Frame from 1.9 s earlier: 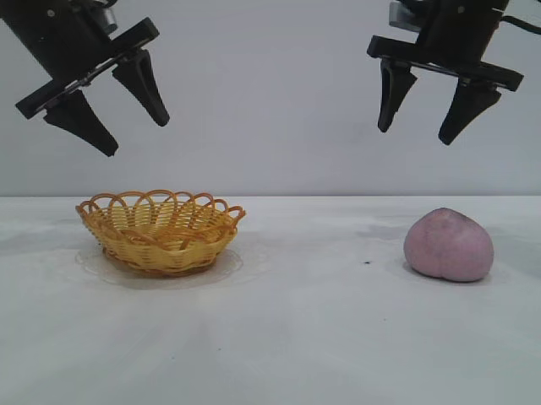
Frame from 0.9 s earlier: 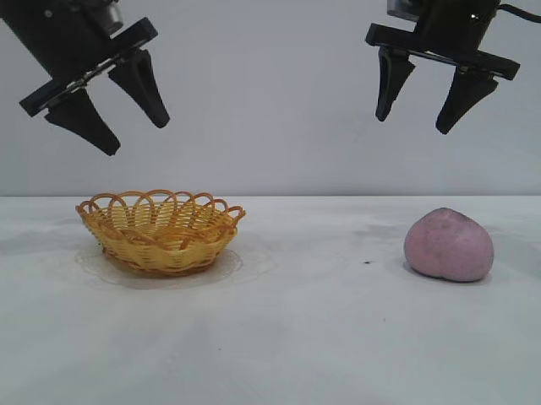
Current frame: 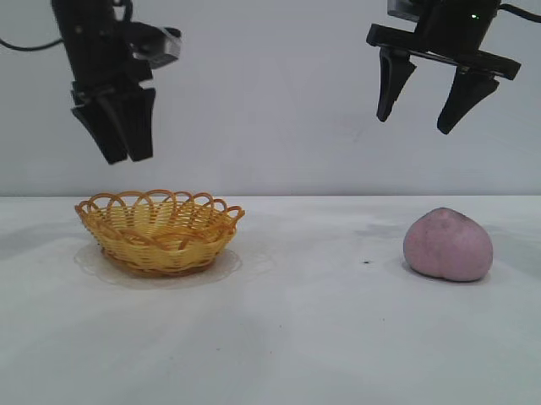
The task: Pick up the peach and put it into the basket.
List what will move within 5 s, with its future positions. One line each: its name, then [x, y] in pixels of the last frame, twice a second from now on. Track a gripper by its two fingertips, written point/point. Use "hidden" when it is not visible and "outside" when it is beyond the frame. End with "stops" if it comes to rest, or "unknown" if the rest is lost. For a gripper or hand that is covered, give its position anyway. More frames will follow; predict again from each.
yellow wicker basket: [161, 232] [161, 232] [161, 219] [190, 212] [216, 180] [255, 207] [263, 229] [265, 234] stops
left gripper: [117, 161]/[143, 159] [117, 203]/[137, 203] [123, 211]/[136, 210] [132, 198]/[141, 195] [127, 166]/[139, 160] [161, 207]/[171, 201] [172, 235]/[182, 227] [142, 243]/[190, 211] [94, 193]/[167, 177] outside outside
right gripper: [381, 120]/[443, 132] [385, 121]/[446, 132] [385, 121]/[447, 132] [387, 123]/[449, 132] [388, 123]/[450, 132] stops

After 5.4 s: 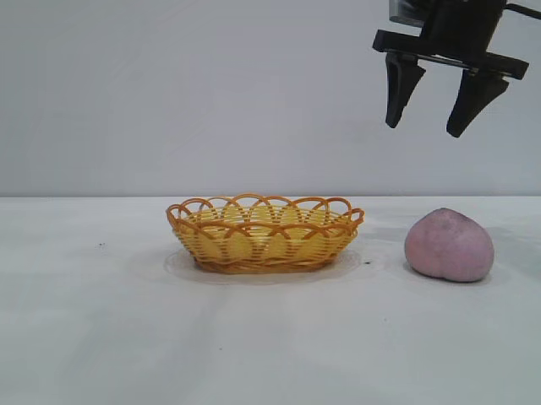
pink peach: [448, 246] [448, 246] [448, 246] [448, 246] [448, 246] [448, 246] [448, 246] [447, 231] [445, 192] [437, 153] [333, 133]
right gripper: [391, 127]/[454, 136] [396, 120]/[460, 131] [404, 108]/[470, 120] [411, 96]/[480, 110] [409, 115]/[461, 125] [426, 154]/[475, 162] [442, 197]/[485, 202] [444, 209]/[474, 211] [448, 169]/[469, 169] [445, 129]/[459, 128] [340, 109]/[353, 109]

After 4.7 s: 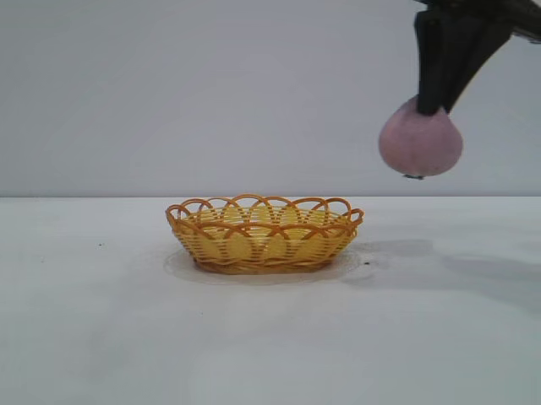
pink peach: [420, 138] [284, 129] [264, 200] [264, 220] [264, 225] stops
right gripper: [427, 114]/[442, 113] [291, 107]/[303, 107] [269, 180]/[281, 181] [257, 187]/[304, 190] [330, 163]/[382, 164] [454, 152]/[507, 154] [474, 124]/[529, 127] outside outside outside outside

